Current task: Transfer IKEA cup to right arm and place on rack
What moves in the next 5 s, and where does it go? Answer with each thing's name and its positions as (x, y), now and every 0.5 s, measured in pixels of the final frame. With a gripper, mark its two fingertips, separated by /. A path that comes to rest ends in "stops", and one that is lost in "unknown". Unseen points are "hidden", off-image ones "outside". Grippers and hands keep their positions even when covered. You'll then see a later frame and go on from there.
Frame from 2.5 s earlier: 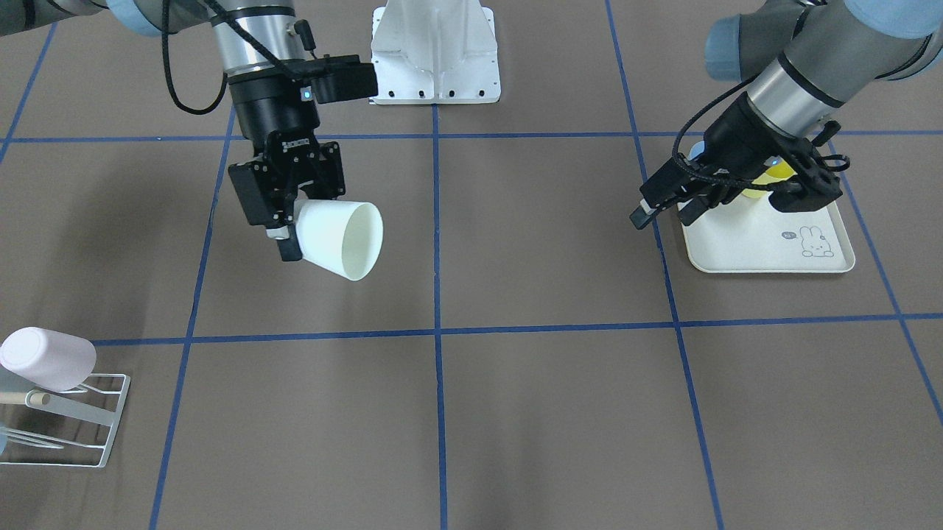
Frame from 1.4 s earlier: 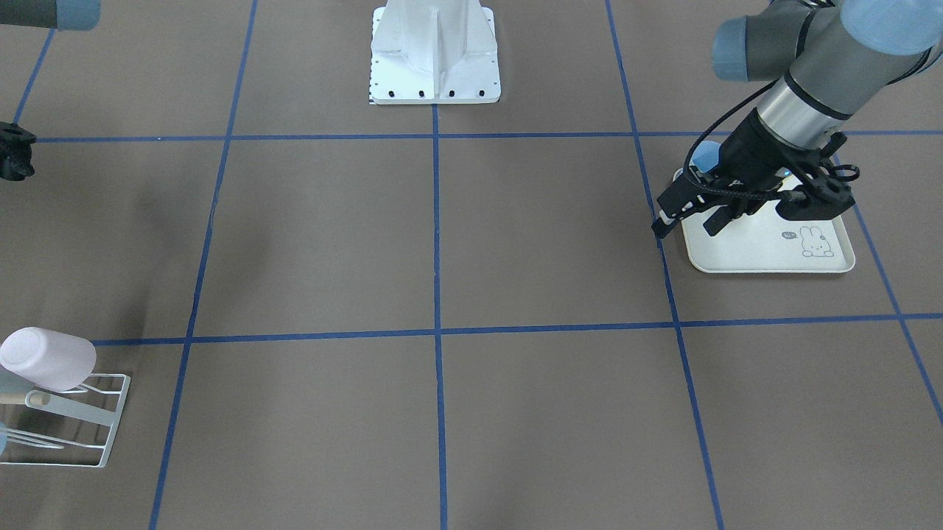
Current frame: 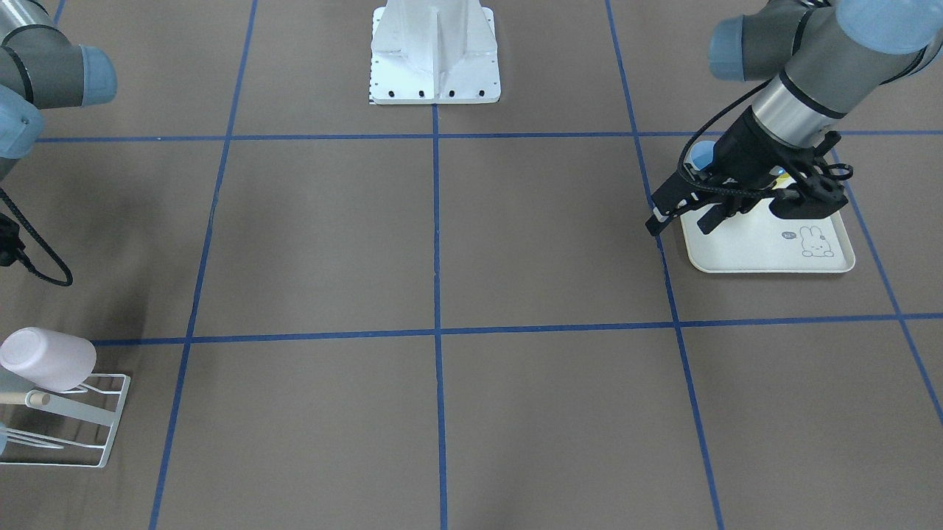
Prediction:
robot's left gripper: (697, 233)/(648, 234) (696, 233)/(647, 233) (695, 233)/(646, 233) (694, 233)/(645, 233) (694, 233)/(645, 233) (694, 233)/(645, 233) (693, 233)/(644, 232) (697, 229)/(647, 228) (748, 226)/(696, 223) (832, 202)/(778, 199) (870, 174)/(815, 172)
robot's right gripper: outside outside outside outside outside outside outside outside outside (120, 291)/(63, 330) (236, 253)/(175, 289)

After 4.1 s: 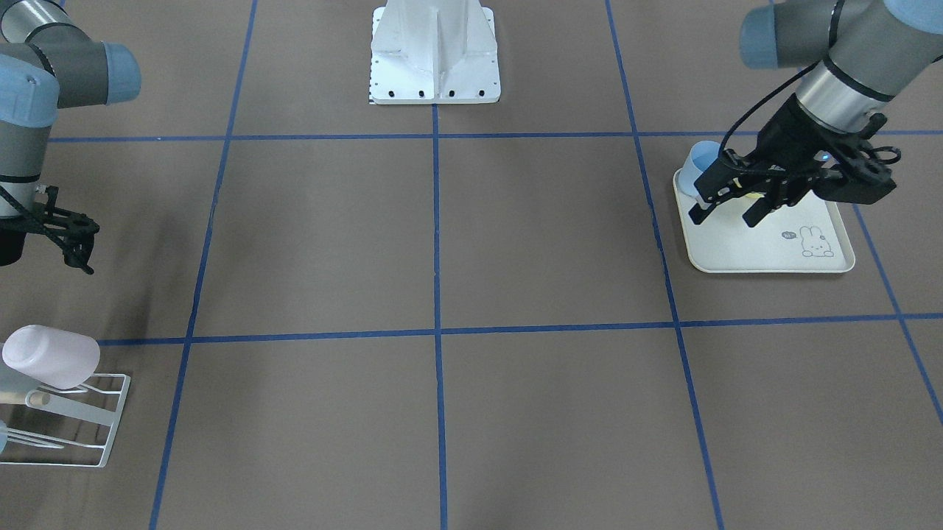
yellow cup: (765, 171) (765, 171) (765, 171) (765, 171) (765, 171) (764, 171) (764, 170) (765, 175) (770, 192) (760, 203) (678, 186)
robot's left gripper: (776, 224)/(723, 220) (851, 194)/(795, 191) (866, 169)/(812, 166) (830, 164)/(782, 161) (819, 166)/(780, 163) (799, 167)/(783, 165) (794, 167)/(786, 166) (795, 164)/(794, 163) (837, 176)/(836, 176) (796, 193)/(795, 194) (706, 179)/(706, 179)
robot's right gripper: (23, 312)/outside (160, 280)/(98, 318) (254, 243)/(194, 280) (271, 233)/(214, 269) (272, 232)/(215, 268) (272, 231)/(216, 268) (274, 231)/(217, 268) (292, 226)/(238, 264) (337, 225)/(286, 267) (395, 237)/(352, 284) (446, 227)/(410, 273)

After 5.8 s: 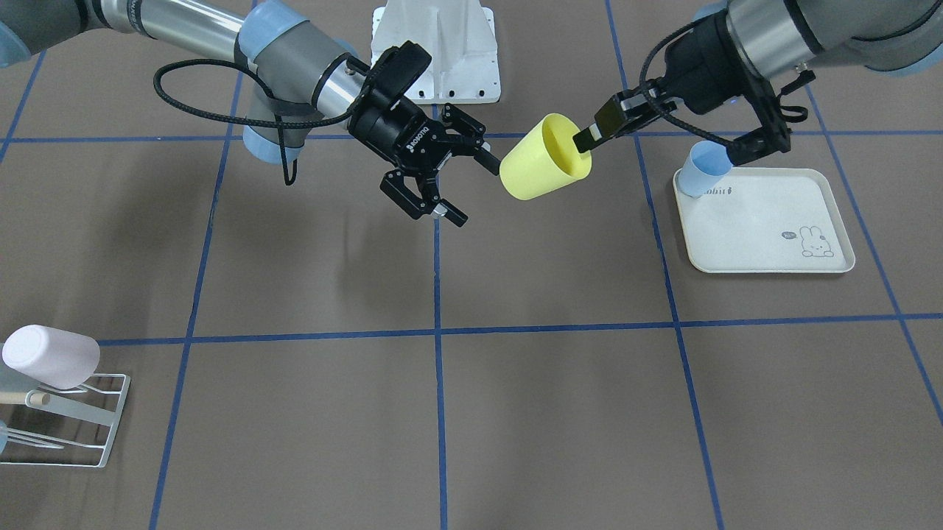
yellow cup: (545, 158) (519, 156) (505, 155) (500, 154) (494, 164) (487, 181) (460, 207) (358, 268) (246, 321) (157, 370) (79, 405)
robot's left gripper: (575, 149)/(575, 149) (546, 148)/(546, 148) (533, 148)/(532, 148) (527, 147)/(526, 147) (525, 147)/(523, 148) (541, 140)/(507, 140) (594, 172)/(550, 170) (632, 199)/(591, 198) (635, 205)/(594, 205) stops
robot's right gripper: (499, 173)/(466, 221) (501, 166)/(472, 209) (506, 162)/(480, 202) (510, 164)/(484, 197) (509, 169)/(486, 194) (503, 176)/(480, 201) (471, 220)/(444, 244) (350, 272)/(321, 293) (224, 321)/(216, 346) (122, 369)/(149, 399) (8, 409)/(46, 446)

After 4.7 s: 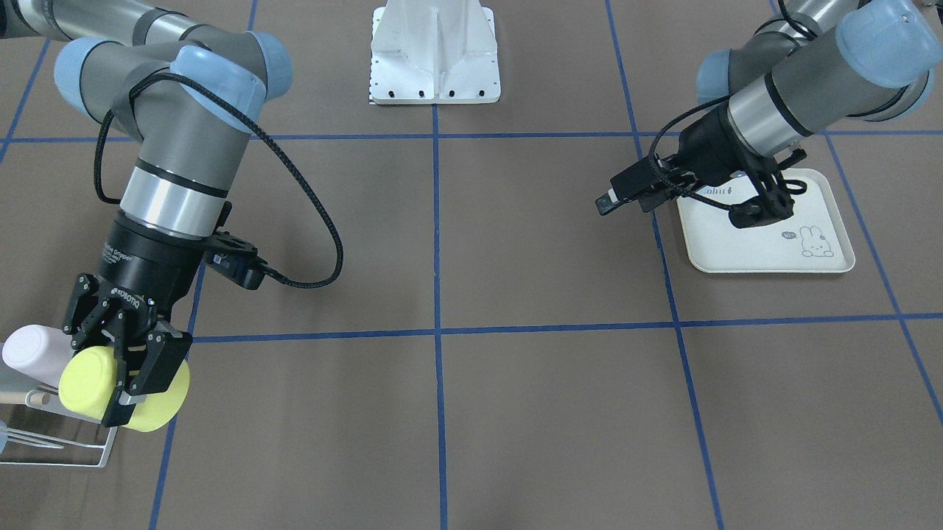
yellow cup: (125, 389) (50, 416) (0, 435) (0, 439) (0, 442) (0, 442) (0, 443) (3, 444) (12, 446) (20, 448) (24, 449)
robot's right gripper: (82, 387)/(118, 419) outside/(0, 456) outside outside outside outside outside outside outside outside outside

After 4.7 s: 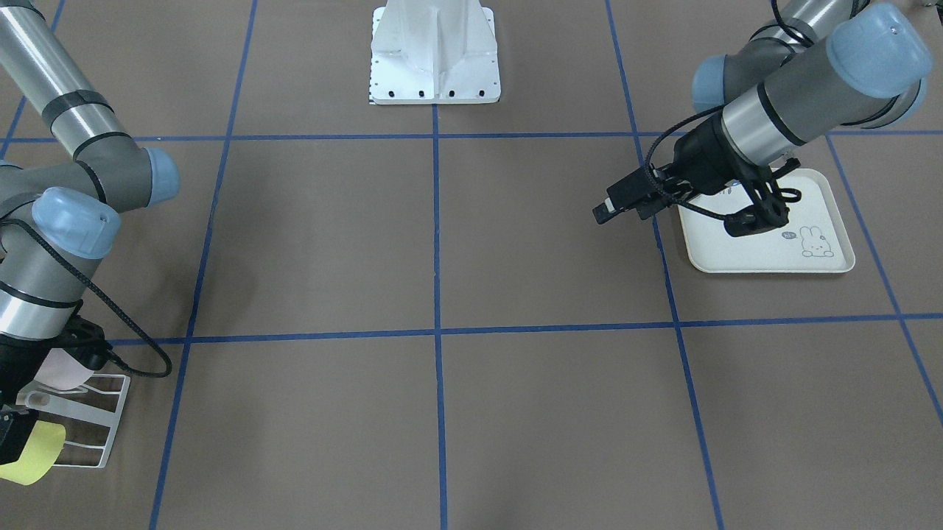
light blue cup: hidden hidden hidden hidden (704, 168) (704, 168) (707, 168) (711, 168) (715, 168) (727, 174) (696, 183)
robot's left gripper: (634, 217)/(593, 220) (636, 216)/(595, 218) (670, 227)/(628, 224) (747, 228)/(702, 220) (813, 197)/(764, 190) (794, 176)/(745, 170) (763, 168)/(717, 163) (738, 169)/(721, 167) (731, 167)/(731, 167) (764, 167)/(763, 167) (733, 180)/(732, 180)
robot's right gripper: outside outside (26, 429)/(19, 476) (148, 382)/(89, 427) (241, 320)/(172, 357) (279, 262)/(217, 298) (285, 253)/(225, 289) (287, 252)/(228, 288) (293, 250)/(235, 287) (319, 247)/(263, 285) (378, 257)/(330, 303)

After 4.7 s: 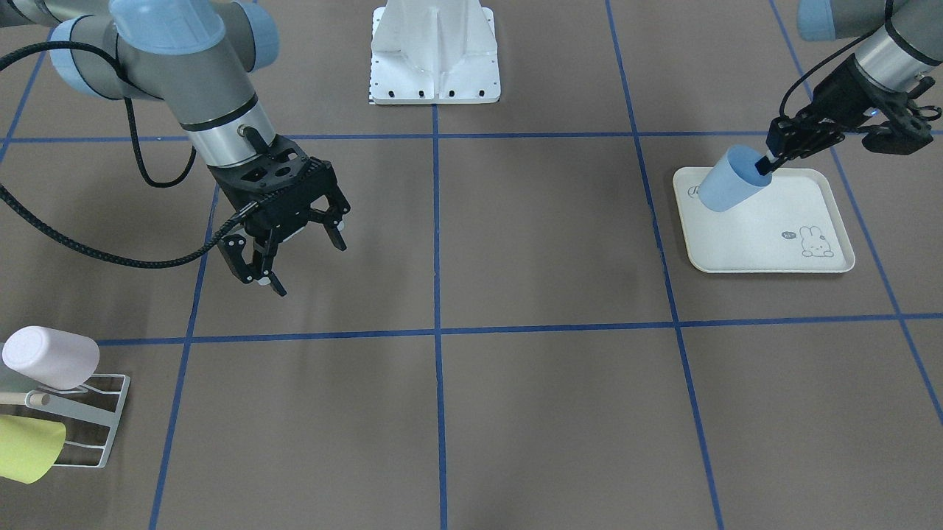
light blue cup: (734, 178) (672, 186) (611, 193) (563, 193) (539, 184) (516, 174) (501, 169) (495, 167) (491, 167) (486, 177) (476, 196)
robot's left gripper: (763, 172)/(762, 172) (704, 181)/(703, 181) (638, 180)/(637, 180) (587, 182)/(586, 182) (553, 171)/(552, 171) (538, 165)/(537, 165) (522, 158)/(521, 158) (516, 156)/(516, 157) (510, 156)/(509, 156) (534, 149)/(501, 155) (570, 157)/(533, 160)
robot's right gripper: (336, 249)/(282, 290) (407, 259)/(362, 307) (466, 225)/(429, 273) (494, 182)/(467, 228) (500, 174)/(475, 216) (499, 174)/(476, 212) (501, 175)/(478, 212) (497, 189)/(478, 217) (492, 196)/(473, 221) (484, 206)/(464, 231) (465, 240)/(441, 267)

